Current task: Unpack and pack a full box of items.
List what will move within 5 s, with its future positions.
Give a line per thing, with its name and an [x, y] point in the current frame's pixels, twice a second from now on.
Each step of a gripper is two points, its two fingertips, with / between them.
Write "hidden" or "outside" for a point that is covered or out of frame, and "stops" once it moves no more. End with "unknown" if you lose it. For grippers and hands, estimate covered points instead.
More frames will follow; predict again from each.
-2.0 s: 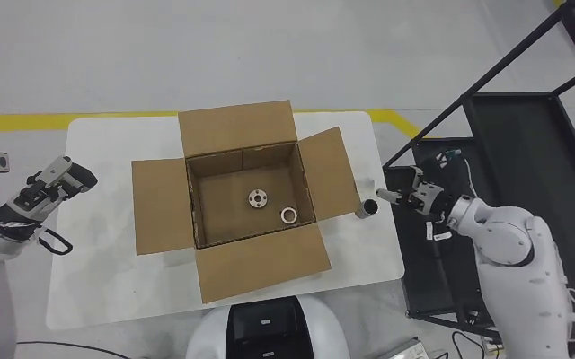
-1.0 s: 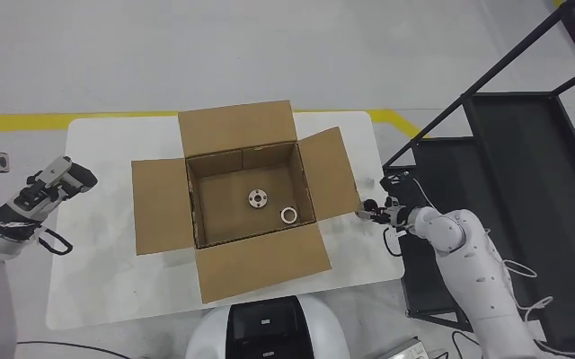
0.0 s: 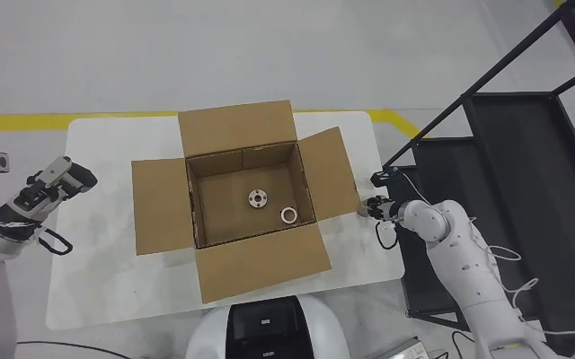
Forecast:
dark metal cylinder: [367, 208] [377, 180] [371, 161] [304, 180] [277, 187] stops
robot's left gripper: [92, 167]/[64, 160] [92, 167]/[64, 160] [92, 167]/[64, 160] [92, 167]/[64, 160] [92, 167]/[64, 160] [92, 167]/[64, 160] [92, 167]/[64, 160] [92, 167]/[64, 160] [89, 167]/[67, 158] [121, 179]/[116, 165] [144, 179]/[131, 167]
robot's right gripper: [360, 207]/[373, 203] [381, 181]/[398, 176] [360, 164]/[379, 151] [280, 185]/[294, 166] [266, 187]/[278, 171] [264, 191]/[276, 178] [259, 192]/[277, 175] [250, 196]/[283, 163] [261, 232]/[275, 185] [340, 190]/[341, 158] [350, 176]/[359, 167]

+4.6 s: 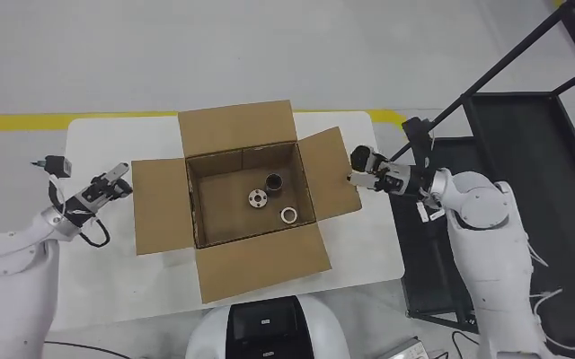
brown cardboard box: [249, 197] [248, 197] [248, 197] [250, 198] [250, 198] [250, 198] [248, 192] [246, 185] stops
robot's left gripper: [129, 180]/[124, 165] [149, 182]/[135, 170] [179, 172]/[159, 157] [202, 176]/[190, 157] [203, 177]/[193, 162] [145, 138]/[113, 119] [139, 122]/[116, 99] [152, 136]/[131, 117] [188, 213]/[180, 209] [157, 149]/[133, 139] [155, 149]/[136, 137]
robot's right gripper: [350, 181]/[352, 155] [343, 180]/[349, 172] [303, 222]/[298, 197] [285, 229]/[289, 209] [295, 230]/[295, 204] [329, 254]/[334, 230] [310, 279]/[303, 250] [306, 237]/[293, 218] [283, 210]/[291, 193] [276, 222]/[285, 198] [272, 239]/[280, 208]

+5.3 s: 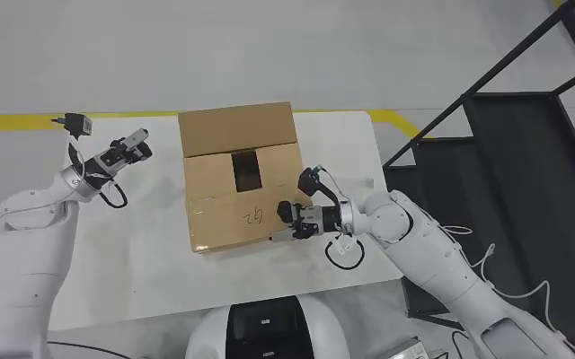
brown cardboard box: [244, 181] [244, 181] [246, 186] [249, 194] stops
robot's left gripper: [150, 142]/[144, 132] [170, 135]/[170, 123] [188, 123]/[184, 112] [193, 138]/[184, 126] [202, 164]/[195, 158] [198, 189]/[193, 187] [198, 191]/[194, 189] [203, 190]/[204, 183] stops
robot's right gripper: [272, 241]/[280, 210] [276, 238]/[285, 208] [280, 238]/[288, 208] [279, 239]/[287, 208] [271, 229]/[287, 202] [273, 227]/[288, 200] [277, 224]/[292, 198] [301, 216]/[317, 195] [307, 209]/[318, 208] [321, 183]/[320, 199] [352, 173]/[346, 193]

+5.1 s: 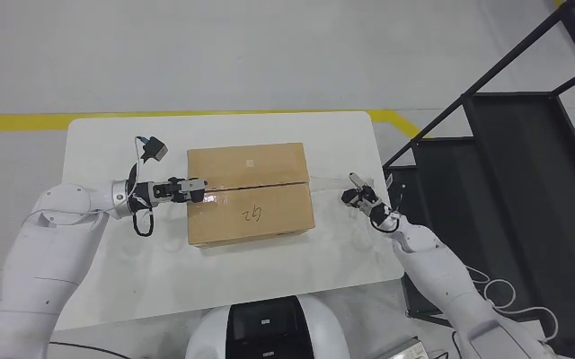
clear tape strip: [341, 183] [341, 183] [340, 179] [333, 170] [326, 163] [320, 163] [320, 163] [320, 158] [302, 165] [285, 178] [279, 183]
robot's left gripper: [203, 190]/[204, 183] [203, 190]/[204, 183] [203, 190]/[204, 183] [203, 190]/[204, 183] [203, 192]/[204, 185] [206, 195]/[210, 187] [198, 182]/[197, 169] [200, 189]/[206, 178] stops
robot's right gripper: [351, 173]/[344, 193] [352, 170]/[345, 191] [351, 174]/[350, 175] [352, 153]/[352, 153] [311, 155]/[311, 156] [313, 153]/[313, 153] [317, 153]/[318, 153] [320, 148]/[320, 147] [287, 161]/[287, 161] [258, 180]/[258, 179] [250, 187]/[251, 186]

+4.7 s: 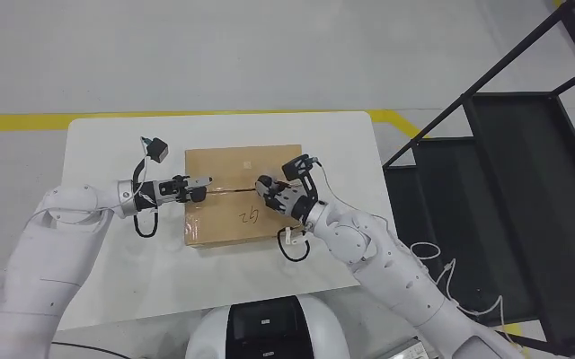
brown cardboard box: [245, 196] [244, 196] [241, 197] [239, 197] [239, 197] [248, 200] [262, 201] stops
clear tape strip: [281, 181] [277, 184] [275, 185] [273, 187] [272, 188] [279, 187] [291, 185] [296, 184] [296, 184] [292, 185] [286, 187]
robot's left gripper: [203, 191]/[209, 179] [204, 191]/[210, 179] [204, 192]/[210, 180] [202, 188]/[205, 176] [166, 174]/[156, 156] [189, 187]/[188, 166] [213, 193]/[217, 174] [204, 187]/[204, 169] [195, 185]/[192, 167] [169, 169]/[157, 149] [162, 172]/[147, 152]
robot's right gripper: [254, 183]/[254, 183] [250, 186]/[250, 186] [246, 187]/[246, 187] [221, 199]/[257, 173] [215, 203]/[254, 172] [222, 196]/[262, 168] [253, 194]/[292, 171] [241, 192]/[280, 169] [242, 180]/[276, 162] [250, 176]/[250, 176] [254, 175]/[254, 175]

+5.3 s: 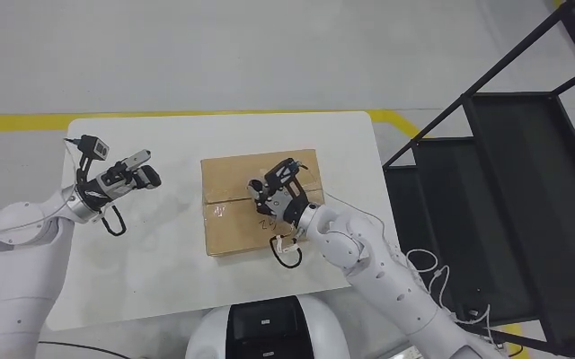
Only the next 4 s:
clear tape strip: [284, 188] [278, 190] [271, 192] [266, 193] [263, 194] [260, 194] stops
robot's left gripper: [161, 172]/[146, 152] [161, 172]/[146, 152] [162, 173]/[148, 154] [159, 177]/[143, 159] [148, 179]/[130, 162] [143, 180]/[123, 162] [160, 181]/[137, 164] [190, 203]/[170, 186] [199, 197]/[195, 181]
robot's right gripper: [246, 187]/[246, 187] [239, 194]/[240, 194] [228, 204]/[245, 189] [206, 219]/[244, 180] [185, 230]/[221, 188] [167, 244]/[203, 198] [206, 237]/[235, 196] [296, 212]/[308, 188] [325, 203]/[333, 185]

